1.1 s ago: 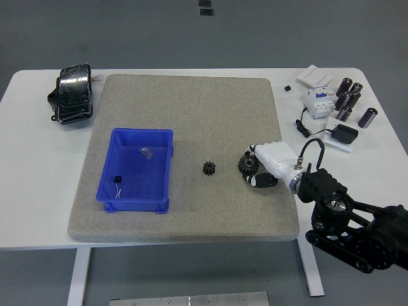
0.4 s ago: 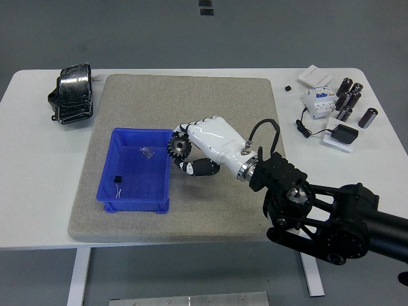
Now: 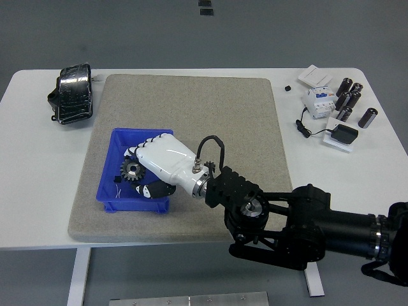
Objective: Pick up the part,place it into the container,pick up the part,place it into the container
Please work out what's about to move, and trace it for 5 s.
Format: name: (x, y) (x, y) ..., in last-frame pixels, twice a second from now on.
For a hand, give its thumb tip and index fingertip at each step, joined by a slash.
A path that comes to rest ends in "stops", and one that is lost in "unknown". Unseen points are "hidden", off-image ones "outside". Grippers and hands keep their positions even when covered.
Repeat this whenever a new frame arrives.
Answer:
large black gear: (133, 170) (135, 185) (133, 196) stops
small black gear: (209, 168) (209, 168) hidden (209, 168) (209, 168) (209, 168) (209, 168) (209, 168) (203, 164) (169, 159) (130, 179)
white five-fingered robot hand: (133, 185)/(127, 157) (135, 190)/(122, 152) (129, 170)/(129, 112) (174, 155)/(175, 114) (195, 179)/(194, 152) (203, 182)/(202, 161) (206, 179)/(204, 161) (207, 177)/(205, 162) (201, 172)/(198, 158) (168, 167)/(163, 152) (134, 182)/(124, 162)

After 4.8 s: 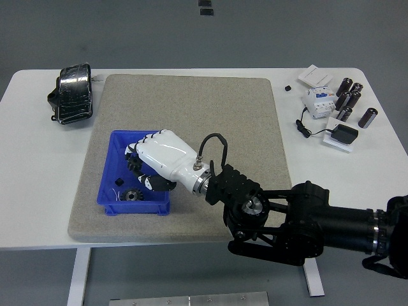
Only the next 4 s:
small black gear: (135, 163) (125, 196) stops
white five-fingered robot hand: (136, 172)/(127, 156) (132, 185)/(121, 161) (150, 148)/(145, 124) (242, 91)/(245, 75) (313, 105)/(307, 87) (326, 92)/(327, 84) (321, 86)/(321, 77) (318, 84)/(317, 75) (319, 82)/(318, 74)

